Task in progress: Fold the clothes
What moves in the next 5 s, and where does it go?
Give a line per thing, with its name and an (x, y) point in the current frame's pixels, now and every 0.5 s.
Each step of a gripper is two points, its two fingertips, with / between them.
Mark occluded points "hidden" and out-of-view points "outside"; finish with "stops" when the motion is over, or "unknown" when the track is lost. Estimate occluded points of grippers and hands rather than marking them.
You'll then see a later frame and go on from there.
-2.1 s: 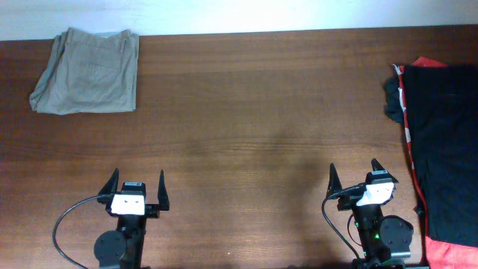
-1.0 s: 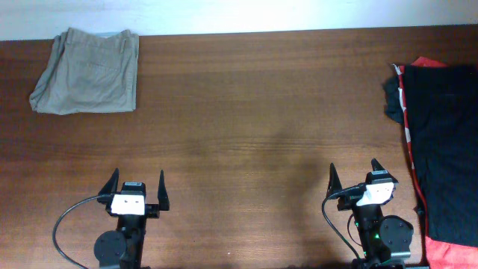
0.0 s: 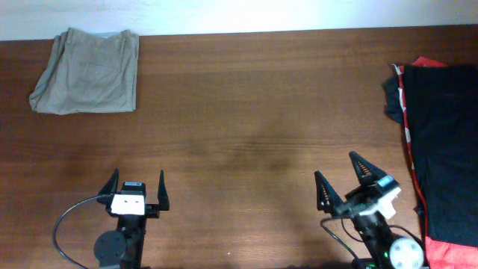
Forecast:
robot's right gripper: (318, 171)/(351, 153) (355, 114)/(403, 108) (365, 60)/(406, 60) (392, 75)/(430, 71) (406, 84)/(440, 82) (398, 87)/(433, 84) (399, 85)/(434, 83) (400, 79)/(436, 79) (405, 83)/(440, 84) (399, 85)/(434, 86) (400, 83)/(434, 85)

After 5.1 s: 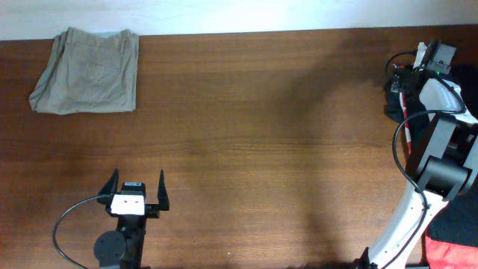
black shorts: (447, 153) (447, 153) (447, 153) (447, 153) (447, 153) (447, 153) (448, 153) (454, 146) (417, 131) (307, 127) (273, 130)
robot's right gripper: (401, 80)/(435, 83) (400, 82)/(434, 84) (405, 83)/(438, 86) (410, 84)/(430, 86) (412, 83)/(428, 86) (416, 84)/(424, 86) (421, 85)/(422, 85) (441, 69)/(442, 69) (365, 28)/(365, 28) (220, 75)/(221, 75) (189, 97)/(192, 96)

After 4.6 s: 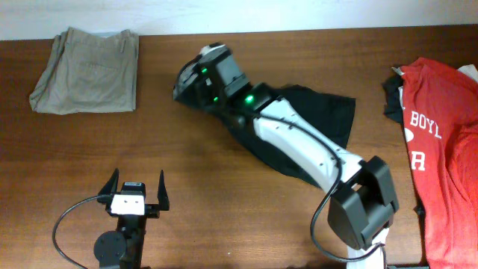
black shorts: (282, 127) (270, 131) (245, 141) (245, 141) (245, 141) (245, 141) (245, 141) (245, 140) (246, 138) (255, 135) (267, 131)
robot's right gripper: (206, 85)/(209, 84) (181, 102)/(190, 99) (223, 86)/(242, 84) (328, 118)/(358, 126) (326, 136)/(354, 142) (320, 139)/(345, 145) (317, 141)/(341, 148) (316, 144)/(340, 151) (325, 141)/(326, 141) (349, 113)/(349, 113) (349, 117)/(349, 117)

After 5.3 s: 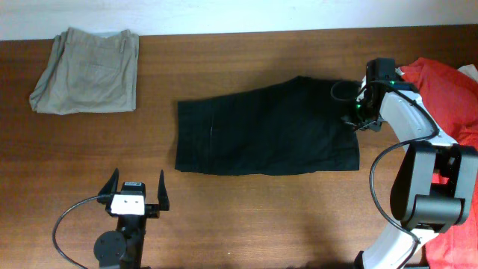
robot's left gripper: (119, 170)/(160, 171) (119, 170)/(160, 171) (119, 170)/(160, 171) (134, 158)/(176, 171) (152, 93)/(186, 117) (140, 108)/(176, 103) (161, 121)/(193, 115) (173, 137)/(201, 132) (178, 139)/(205, 133) (187, 140)/(204, 135) (188, 141)/(188, 141)
robot's right gripper: (348, 122)/(350, 122) (344, 85)/(376, 97) (384, 59)/(418, 75) stops

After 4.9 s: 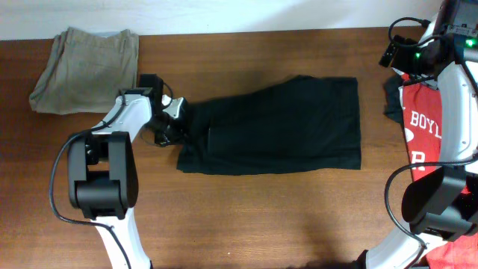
black shorts: (276, 129) (232, 123) (233, 110) (267, 100) (259, 111) (244, 116) (228, 120) (211, 123) (204, 118) (202, 108) (225, 106)
robot's left gripper: (191, 141)/(192, 141) (148, 129)/(148, 128) (169, 85)/(169, 85) (229, 74)/(230, 74) (204, 101)/(205, 101) (181, 84)/(182, 84) (158, 120)/(159, 120) (149, 110)/(149, 110) (135, 114)/(136, 114) (148, 79)/(149, 79) (186, 65)/(187, 65)

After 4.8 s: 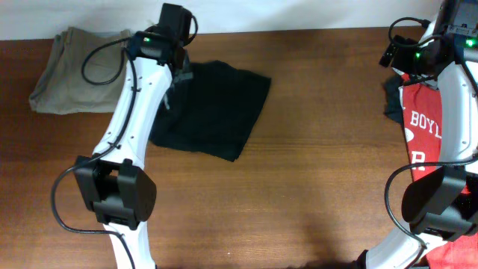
black shorts: (209, 108) (249, 102) (240, 100) (216, 111) (191, 122) (193, 118) (194, 115) (184, 112) (179, 117) (187, 121) (200, 119)
robot's left gripper: (166, 73)/(166, 73) (209, 69)/(209, 69) (174, 80)/(174, 80) (134, 105)/(135, 105) (132, 109)/(132, 109) (144, 99)/(145, 99) (147, 93)/(148, 92) (113, 86)/(114, 86) (84, 113)/(85, 113) (99, 114)/(99, 113) (170, 88)/(171, 87)
robot's right gripper: (384, 59)/(418, 76) (384, 59)/(418, 76) (384, 59)/(418, 76) (377, 58)/(409, 74) (316, 65)/(348, 75) (244, 105)/(244, 105) (232, 129)/(232, 129) (234, 129)/(234, 129) stops

